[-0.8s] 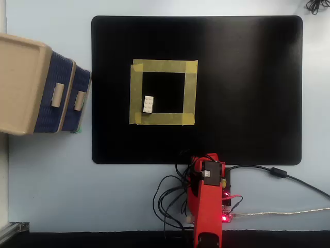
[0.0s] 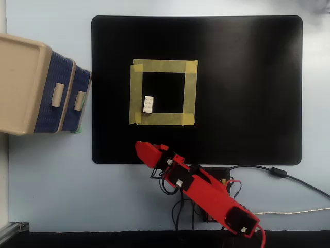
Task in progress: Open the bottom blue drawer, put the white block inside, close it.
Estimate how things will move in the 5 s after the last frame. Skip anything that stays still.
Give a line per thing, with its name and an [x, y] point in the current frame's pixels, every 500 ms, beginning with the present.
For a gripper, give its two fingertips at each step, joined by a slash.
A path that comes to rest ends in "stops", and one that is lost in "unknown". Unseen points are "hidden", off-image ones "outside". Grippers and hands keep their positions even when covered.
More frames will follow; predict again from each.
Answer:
blue drawer with beige handle: [54, 95] [54, 95] [54, 95] [54, 95] [76, 100] [91, 104] stops
white toy block: [148, 104] [148, 104] [148, 104] [148, 104] [148, 104] [148, 104] hidden hidden hidden hidden [123, 97]
red robot gripper: [137, 142]/[138, 143] [107, 115]/[110, 117] [82, 94]/[87, 97] [76, 98]/[81, 101] [97, 106]/[101, 107] [119, 112]/[122, 114] [136, 108]/[146, 109] [144, 106]/[157, 105] [144, 106]/[154, 106] [141, 100]/[151, 101] [118, 96]/[129, 98]

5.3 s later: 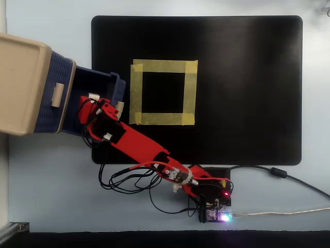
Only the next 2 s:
blue drawer with beige handle: [91, 104] [84, 102] [78, 100] [55, 95] [55, 95]
white toy block: [93, 101] [86, 98] [80, 95] hidden hidden
red robot gripper: [87, 100]/[98, 102] [96, 103]/[104, 105] [105, 106]/[110, 107] [113, 110]/[117, 111] [199, 144]/[202, 144]

